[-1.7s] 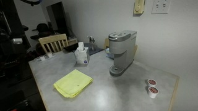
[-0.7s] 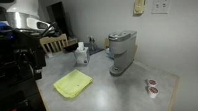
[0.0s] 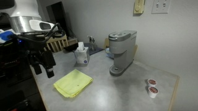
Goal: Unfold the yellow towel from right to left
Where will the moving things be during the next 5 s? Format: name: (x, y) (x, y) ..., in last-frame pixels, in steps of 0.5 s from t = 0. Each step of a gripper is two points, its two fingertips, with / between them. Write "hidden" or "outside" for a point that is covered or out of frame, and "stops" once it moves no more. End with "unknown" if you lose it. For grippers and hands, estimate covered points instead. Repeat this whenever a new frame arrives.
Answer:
gripper: (52, 76)/(40, 73) (54, 73)/(42, 71) (59, 77)/(45, 74) (68, 74)/(55, 71) (81, 86)/(65, 82) (83, 87)/(67, 83) (78, 91)/(62, 86) (76, 90)/(62, 85) (76, 87)/(62, 83) (78, 87)/(66, 81) (76, 85)/(66, 77)

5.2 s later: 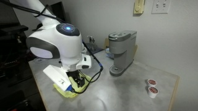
yellow towel: (73, 84) (73, 84) (73, 84) (73, 84) (73, 84) (73, 84) (73, 83) (73, 83) (73, 82) (72, 80) (70, 78)
gripper: (79, 86)/(69, 78) (82, 91)/(73, 82) (81, 94)/(72, 84) (80, 93)/(73, 85) (79, 92)/(73, 86) (77, 91)/(75, 89) (76, 89)/(76, 89) (78, 83)/(77, 82) (74, 76)/(74, 75) (63, 71)/(63, 71) (58, 66)/(58, 66)

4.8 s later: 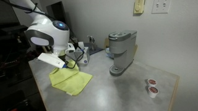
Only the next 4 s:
gripper: (59, 68)/(59, 68) (57, 62)/(57, 62) (63, 60)/(61, 59) (64, 57)/(57, 56) (65, 54)/(58, 53) (66, 53)/(59, 53) (66, 53)/(60, 53) (69, 54)/(63, 55) (73, 55)/(67, 55)

